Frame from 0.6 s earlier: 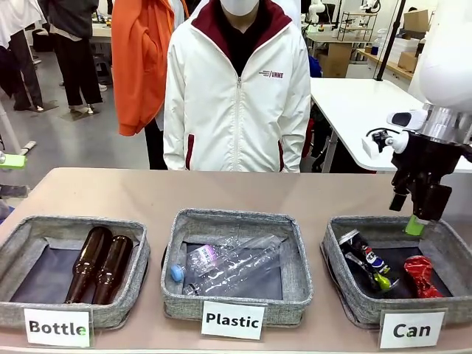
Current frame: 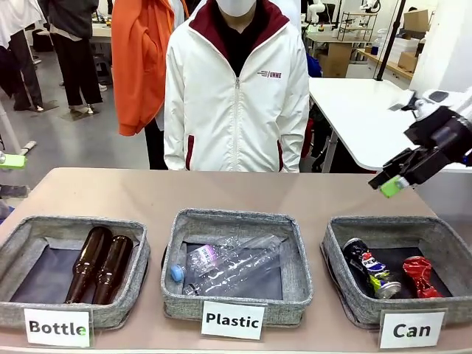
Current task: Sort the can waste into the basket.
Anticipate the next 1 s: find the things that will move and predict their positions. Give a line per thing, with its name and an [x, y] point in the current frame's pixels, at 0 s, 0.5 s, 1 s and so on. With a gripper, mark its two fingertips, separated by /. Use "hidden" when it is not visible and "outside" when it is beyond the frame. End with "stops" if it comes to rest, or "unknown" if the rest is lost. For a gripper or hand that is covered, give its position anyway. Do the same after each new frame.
robot's right gripper: [372, 188]/[383, 194] [377, 175]/[390, 162] [375, 176]/[387, 165]

